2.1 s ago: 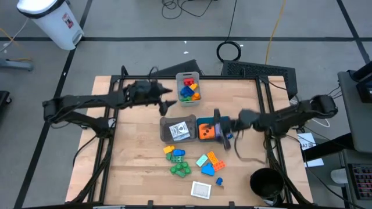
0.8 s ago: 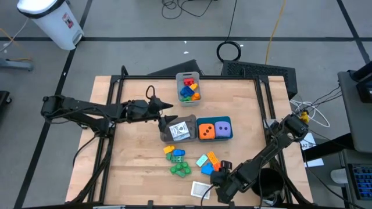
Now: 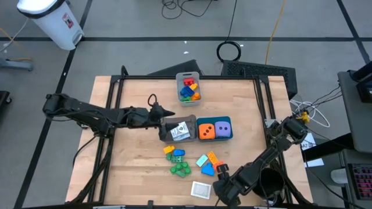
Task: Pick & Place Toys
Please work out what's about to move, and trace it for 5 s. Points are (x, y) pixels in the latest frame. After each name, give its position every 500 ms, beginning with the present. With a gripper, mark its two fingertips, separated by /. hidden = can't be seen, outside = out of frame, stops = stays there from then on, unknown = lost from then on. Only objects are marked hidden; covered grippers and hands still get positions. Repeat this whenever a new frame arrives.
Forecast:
small blue block: hidden hidden hidden hidden (208, 131) (205, 126) (201, 120) (191, 92) (189, 88) stops
robot's left gripper: (175, 113)/(179, 124) (177, 114)/(181, 125) (178, 113)/(182, 124) (190, 116)/(192, 126) (209, 125)/(209, 138) (211, 127)/(210, 133) (205, 121)/(205, 125) (191, 90)/(193, 93) (183, 82)/(188, 85) (181, 82)/(189, 88) (181, 100)/(187, 109)
robot's right gripper: (222, 191)/(220, 183) (222, 186)/(221, 184) (214, 160)/(214, 157) (211, 136)/(211, 134) (208, 131)/(208, 129) (208, 131)/(208, 129) (209, 127)/(209, 121) (213, 126)/(213, 117) (213, 127)/(213, 118) (213, 130)/(213, 120) (218, 170)/(215, 159)

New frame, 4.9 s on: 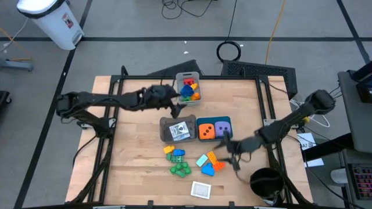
red-orange brick: (219, 166) (219, 165) (221, 163) (221, 159) (215, 139) (209, 128) (207, 126) (202, 116) (186, 86) (184, 87) (183, 91)
robot's left gripper: (181, 95)/(187, 105) (184, 106)/(190, 115) (186, 112)/(191, 122) (186, 111)/(191, 122) (191, 112)/(196, 122) (204, 119)/(206, 132) (208, 121)/(209, 131) (205, 116)/(205, 121) (185, 82)/(188, 85) (183, 84)/(187, 87) (179, 79)/(188, 85)
robot's right gripper: (215, 161)/(212, 150) (221, 174)/(218, 164) (221, 167)/(219, 159) (221, 167)/(219, 161) (213, 148)/(213, 141) (204, 128)/(205, 122) (201, 130)/(202, 123) (202, 130)/(204, 121) (209, 130)/(211, 120) stops

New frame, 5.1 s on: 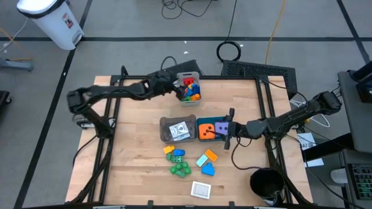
yellow-orange brick: (211, 155) (211, 155) (211, 155) (211, 155) (211, 155) (211, 154) (211, 154) (209, 148) (208, 145) (208, 144) (204, 136)
robot's left gripper: (178, 79)/(188, 86) (182, 96)/(186, 110) (171, 108)/(174, 122) (165, 114)/(166, 126) (164, 112)/(166, 124) (164, 112)/(166, 124) (164, 112)/(166, 124) (168, 116)/(171, 124) (194, 131)/(196, 144) (206, 138)/(208, 152) (206, 140)/(207, 144)
robot's right gripper: (209, 131)/(211, 121) (212, 151)/(208, 141) (202, 168)/(200, 158) (201, 167)/(201, 157) (211, 163)/(213, 155) (212, 160)/(214, 152) (213, 159)/(214, 154) (210, 151)/(210, 145) (208, 147)/(209, 141) stops

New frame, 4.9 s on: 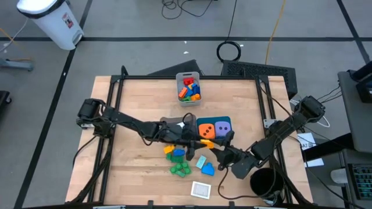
yellow-orange brick: (207, 143) (194, 106) (188, 85) (184, 81) stops
light blue stepped block: (208, 170) (208, 170) (208, 170) (208, 170) (208, 170) (208, 170) (208, 168) (209, 162) (210, 165) (208, 165) (206, 165)
robot's left gripper: (206, 140)/(207, 146) (195, 109)/(197, 113) (184, 80)/(187, 82) (182, 79)/(185, 81) (182, 77)/(190, 82) (179, 94)/(185, 102) (179, 111)/(184, 119) (179, 109)/(184, 118) (179, 109)/(184, 118) (185, 115)/(189, 125) (185, 115)/(189, 124)
robot's right gripper: (208, 146)/(210, 140) (210, 150)/(212, 142) (216, 146)/(217, 138) (218, 139)/(220, 132) (217, 141)/(220, 132) (211, 172)/(210, 160) (206, 178)/(204, 167) (209, 163)/(209, 154) (211, 165)/(211, 161) (209, 166)/(209, 166) (203, 188)/(199, 177)

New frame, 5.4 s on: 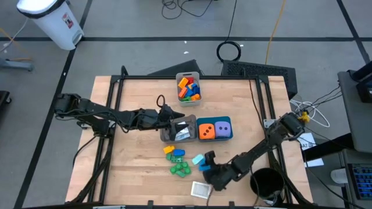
light blue stepped block: (204, 165) (204, 158) (207, 159) (207, 158) (210, 161) (213, 153) (215, 146) (215, 147) (212, 141) (207, 130) (203, 118)
robot's left gripper: (185, 115)/(189, 124) (185, 115)/(189, 124) (185, 115)/(189, 124) (185, 115)/(189, 124) (185, 115)/(189, 124) (189, 127)/(188, 140) (203, 139)/(203, 153) (216, 141)/(216, 155) (218, 143)/(218, 150) (209, 148)/(209, 155) (204, 128)/(205, 135)
robot's right gripper: (205, 174)/(202, 165) (204, 160)/(204, 158) (206, 163)/(205, 159) (209, 161)/(207, 153) (209, 159)/(208, 157) (211, 151)/(211, 150) (213, 144)/(213, 144) (212, 146)/(212, 146) (210, 145)/(210, 145) (214, 151)/(213, 142) (221, 156)/(219, 146)

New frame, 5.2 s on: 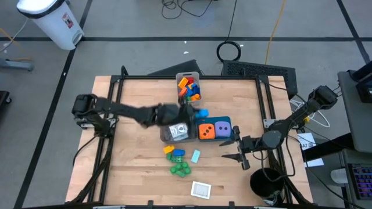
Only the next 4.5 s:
light blue stepped block: (201, 114) (195, 101) (188, 88) (188, 91) stops
white card pack: (201, 190) (201, 190) (201, 190) (201, 190) (201, 190) (201, 190) (201, 190) (201, 190) (209, 178) (211, 173)
robot's left gripper: (204, 111)/(206, 117) (195, 83)/(197, 88) (189, 87)/(192, 90) (189, 87)/(193, 93) (182, 88)/(187, 95) (163, 107)/(166, 116) (161, 113)/(163, 122) stops
robot's right gripper: (221, 156)/(219, 146) (221, 156)/(219, 146) (219, 152)/(218, 143) (219, 152)/(217, 143) (219, 153)/(218, 144) (219, 162)/(214, 154) (202, 194)/(197, 179) (214, 204)/(208, 192) (220, 187)/(216, 175) (211, 187)/(207, 176)

